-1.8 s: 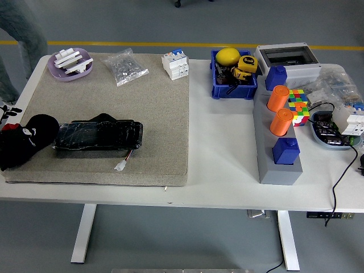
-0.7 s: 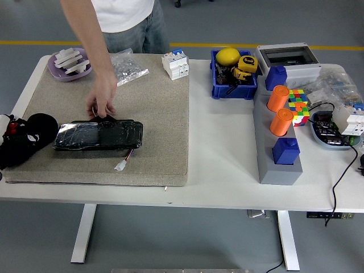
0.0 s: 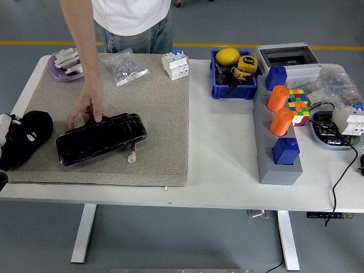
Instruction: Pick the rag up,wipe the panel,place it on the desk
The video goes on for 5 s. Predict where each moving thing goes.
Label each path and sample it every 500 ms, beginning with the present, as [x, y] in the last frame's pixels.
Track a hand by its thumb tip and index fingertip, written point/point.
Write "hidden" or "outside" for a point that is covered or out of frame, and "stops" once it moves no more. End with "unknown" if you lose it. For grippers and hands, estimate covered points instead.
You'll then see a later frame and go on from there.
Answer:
black rag with red patch: [22, 139] [19, 135] [30, 137] [44, 139] [65, 139] [88, 136] [110, 132] [121, 129] [116, 129] [102, 130] [81, 130]
robot hand: [40, 139]/[25, 124] [35, 135]/[22, 118] [46, 137]/[32, 119] [59, 140]/[46, 120] [79, 141]/[68, 120] [102, 138]/[92, 117] [124, 133]/[115, 113] [136, 130]/[127, 111] [131, 130]/[121, 112] [117, 131]/[106, 112] [97, 133]/[84, 114]

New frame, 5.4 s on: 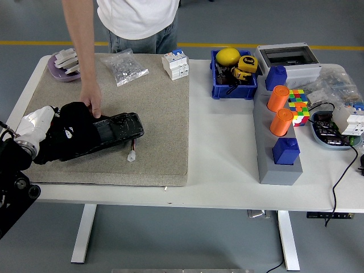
black rag with red patch: [63, 133] [54, 135] [68, 133] [89, 131] [110, 129] [118, 129] [109, 129] [91, 132] [71, 135] [57, 138] [66, 139]
robot hand: [78, 135]/[64, 115] [69, 138]/[55, 118] [82, 135]/[69, 115] [105, 133]/[92, 114] [126, 131]/[115, 112] [134, 130]/[124, 112] [125, 132]/[114, 114] [107, 135]/[95, 116] [86, 138]/[72, 119] [71, 140]/[57, 122] [81, 141]/[67, 122]

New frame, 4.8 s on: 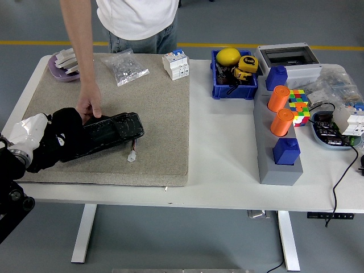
black rag with red patch: [55, 140] [83, 137] [111, 134] [122, 133] [111, 134] [92, 135] [71, 137] [49, 139] [31, 136] [30, 136] [33, 141]
robot hand: [70, 142]/[55, 123] [98, 139]/[86, 120] [126, 137]/[116, 117] [138, 136]/[129, 117] [127, 137]/[117, 117] [107, 138]/[95, 119] [86, 141]/[73, 122] [65, 142]/[51, 123] [47, 138]/[33, 120] [46, 137]/[32, 119] [48, 142]/[36, 123]

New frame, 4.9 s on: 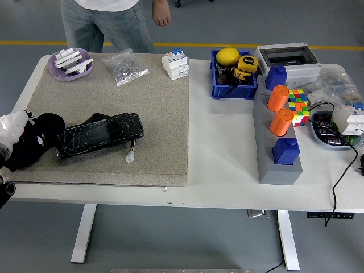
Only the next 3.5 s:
robot hand: [49, 141]/[36, 123] [44, 144]/[34, 122] [48, 145]/[42, 117] [41, 137]/[33, 108] [42, 92]/[23, 75] [24, 60]/[12, 54] [21, 62]/[9, 57] [19, 64]/[7, 59]

